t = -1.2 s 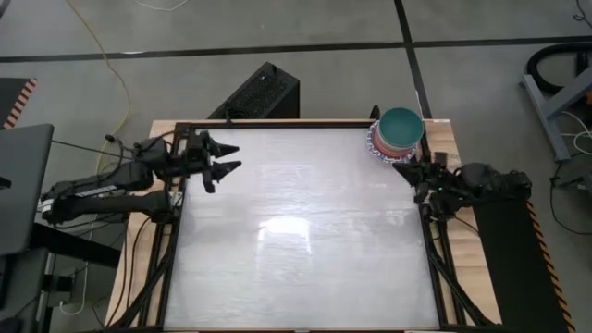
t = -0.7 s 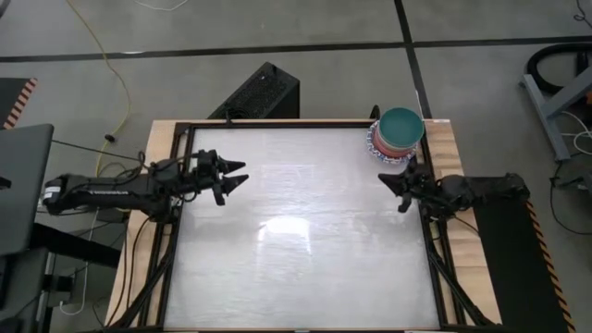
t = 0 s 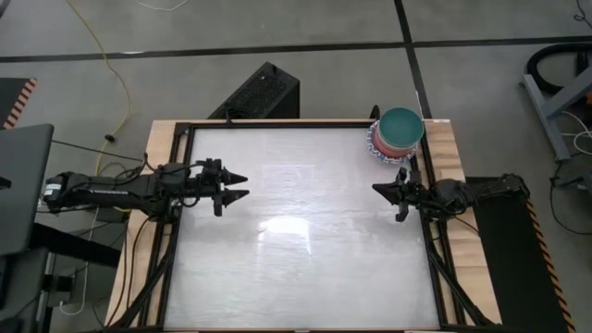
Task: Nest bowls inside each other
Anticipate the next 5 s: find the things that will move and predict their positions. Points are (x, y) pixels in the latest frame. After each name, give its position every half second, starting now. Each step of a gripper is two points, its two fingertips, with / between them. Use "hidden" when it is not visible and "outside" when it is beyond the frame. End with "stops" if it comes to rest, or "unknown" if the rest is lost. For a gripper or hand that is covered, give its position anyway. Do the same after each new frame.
robot's left gripper: (248, 180)/(249, 192) (239, 190)/(236, 203) (221, 178)/(220, 190) (233, 189)/(230, 200) (234, 194)/(232, 203) (234, 205)/(229, 217) stops

